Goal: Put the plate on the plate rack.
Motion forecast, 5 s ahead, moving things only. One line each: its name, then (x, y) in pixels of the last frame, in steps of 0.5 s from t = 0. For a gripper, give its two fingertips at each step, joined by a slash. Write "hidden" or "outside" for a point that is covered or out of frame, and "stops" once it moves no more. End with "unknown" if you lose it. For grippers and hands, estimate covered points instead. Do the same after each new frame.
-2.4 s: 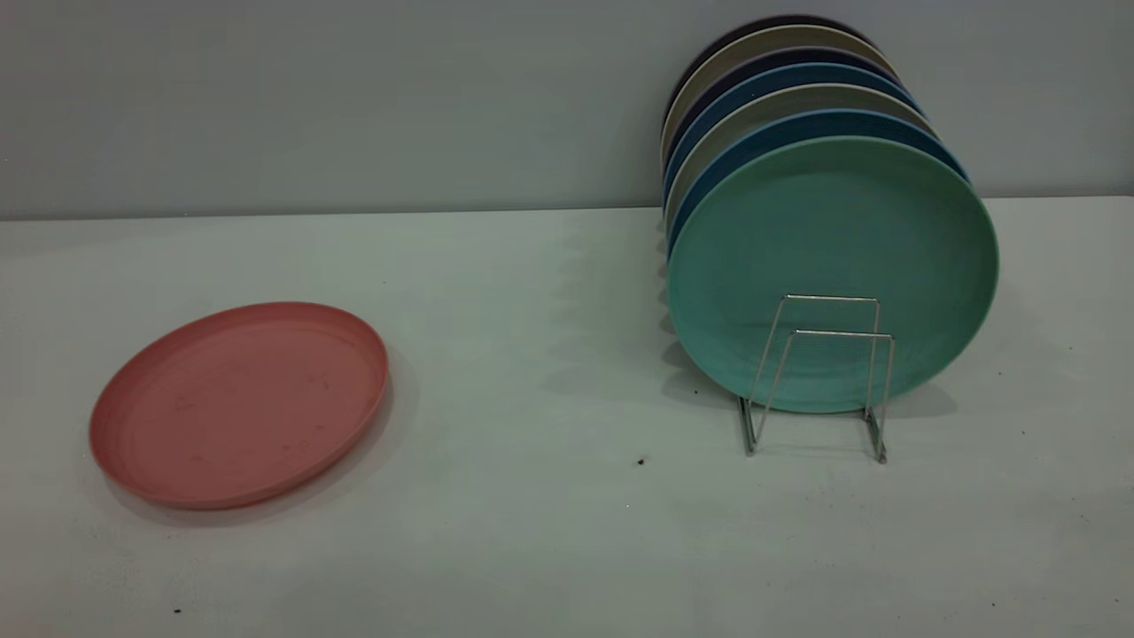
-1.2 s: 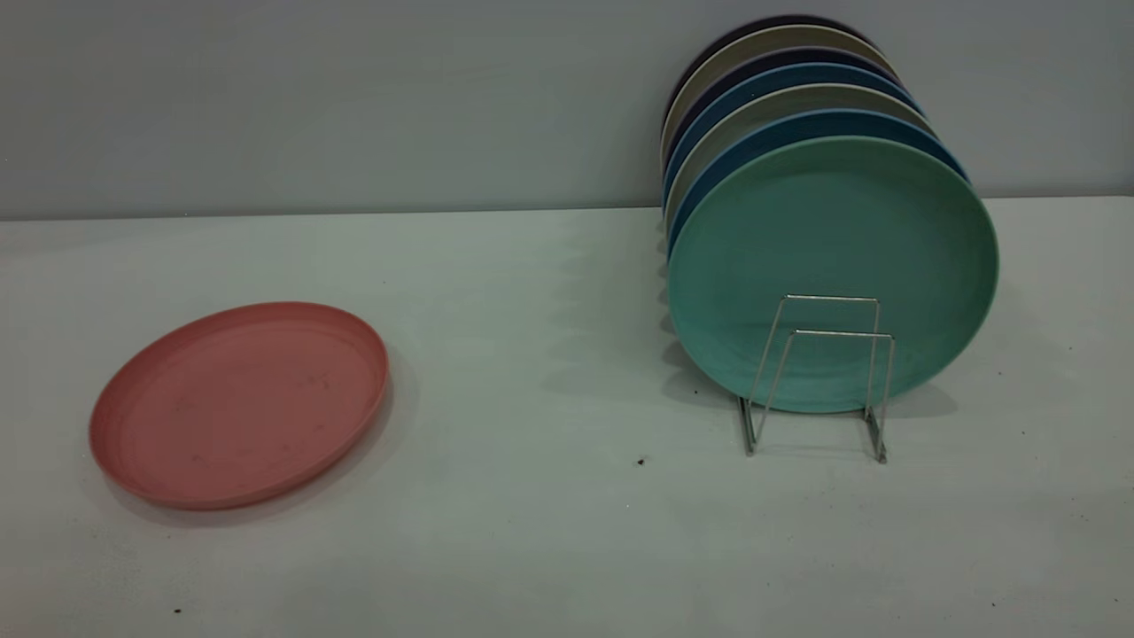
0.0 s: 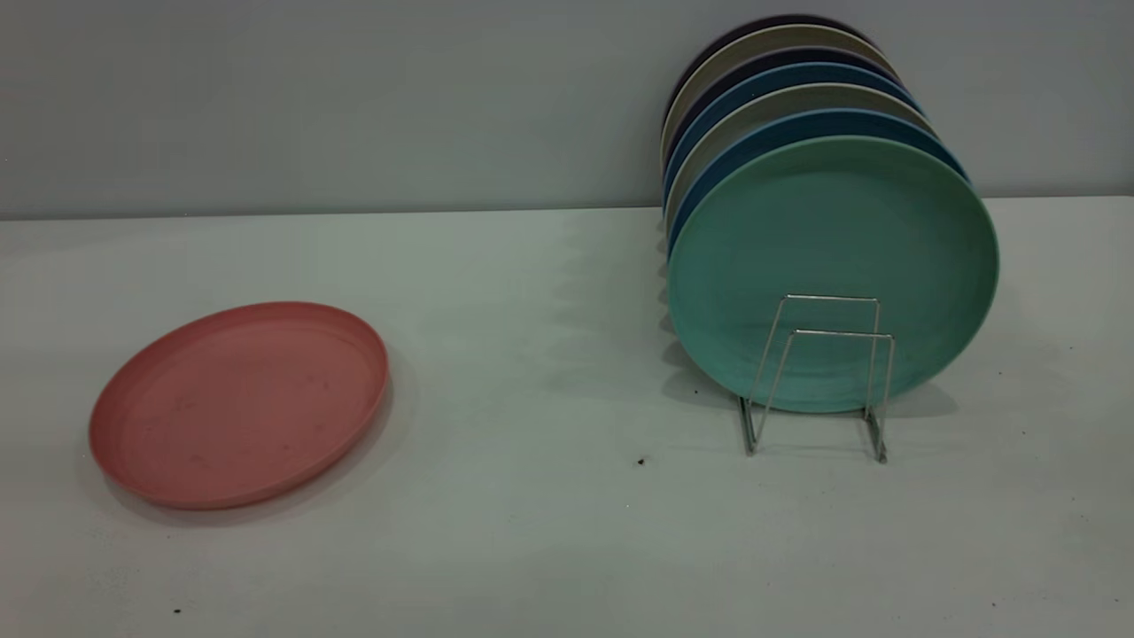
pink plate: (239, 404) (239, 404) (239, 404) (239, 404) (239, 404) (240, 405) (242, 407) (243, 403) (273, 374) (373, 373) (472, 377)
robot's left gripper: outside outside outside/(44, 339) (43, 383)/(108, 384) (58, 399)/(121, 402) (76, 411)/(136, 415) (112, 406)/(140, 407) (125, 398)/(139, 399) (174, 291)/(178, 292) (297, 241)/(298, 242) (421, 207)/(421, 209)
robot's right gripper: outside outside outside (1112, 169)/outside (1052, 220)/(1098, 213) (1030, 235)/(1075, 229) (1027, 224)/(1073, 219) (1027, 225)/(1072, 219) (1012, 236)/(1053, 229) (898, 226)/(927, 220) (788, 295)/(831, 297)

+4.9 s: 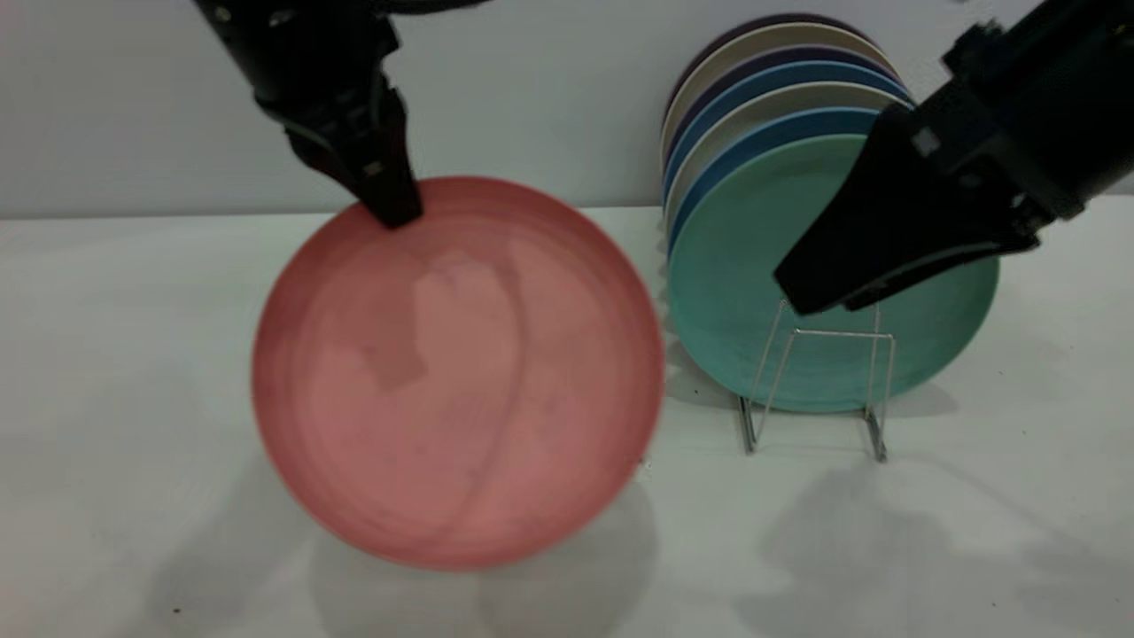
pink plate: (457, 372) (534, 401) (573, 419) (585, 430) (628, 440) (738, 340) (864, 216) (861, 170) (853, 111) (851, 137) (852, 171)
robot's left gripper: (404, 210)/(405, 212) (489, 223)/(490, 225) (520, 228)/(520, 230) (507, 242)/(508, 246) (309, 204)/(352, 252) (124, 173)/(191, 195) (139, 171)/(198, 182) stops
robot's right gripper: (798, 287)/(839, 288) (753, 341)/(798, 345) (674, 382)/(713, 382) (671, 417)/(682, 415) (705, 429)/(715, 425) (786, 306)/(794, 299) (933, 150)/(940, 138) (909, 103)/(911, 84) (897, 42)/(897, 21) (891, 69)/(892, 49) (883, 105)/(884, 86)

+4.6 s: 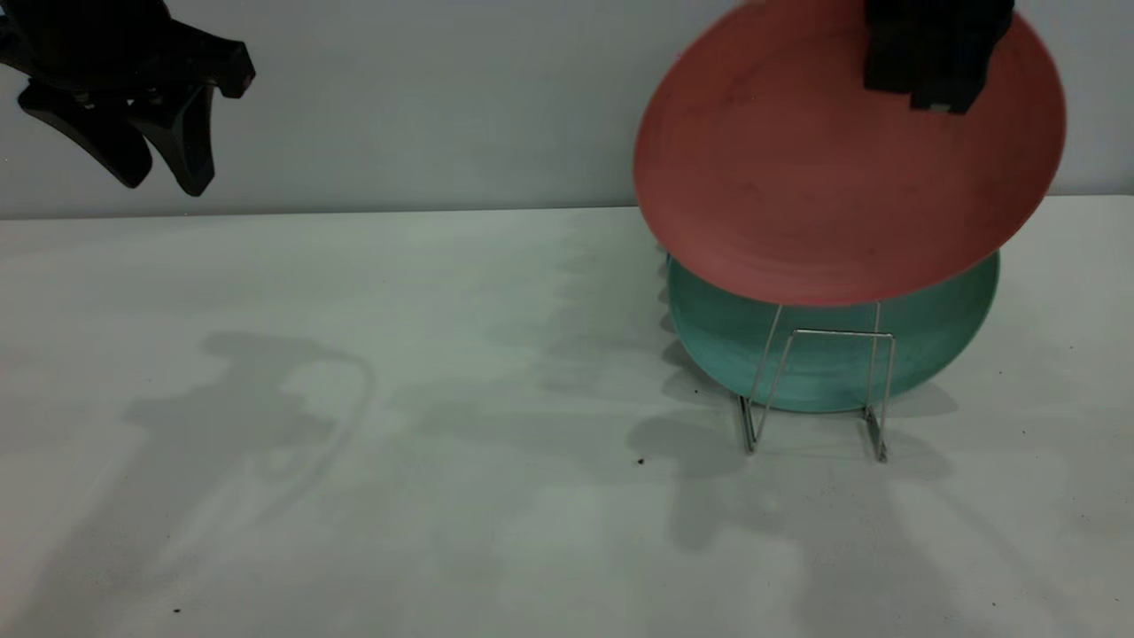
pink plate: (850, 142) (853, 175) (844, 220) (834, 262) (842, 279) (849, 295) (852, 306) stops
robot's left gripper: (141, 170)/(202, 179) (141, 169)/(202, 178) (145, 165)/(205, 174) (146, 165)/(206, 173) (146, 165)/(206, 173) (145, 165)/(205, 174) (141, 170)/(202, 178) (97, 157)/(158, 173) outside outside outside
robot's right gripper: (888, 75)/(889, 55) (890, 107)/(892, 89) (879, 165)/(882, 148) (864, 220)/(866, 203) (858, 238)/(864, 192) (876, 243)/(883, 194) (908, 174)/(923, 122) (966, 26)/outside outside outside outside

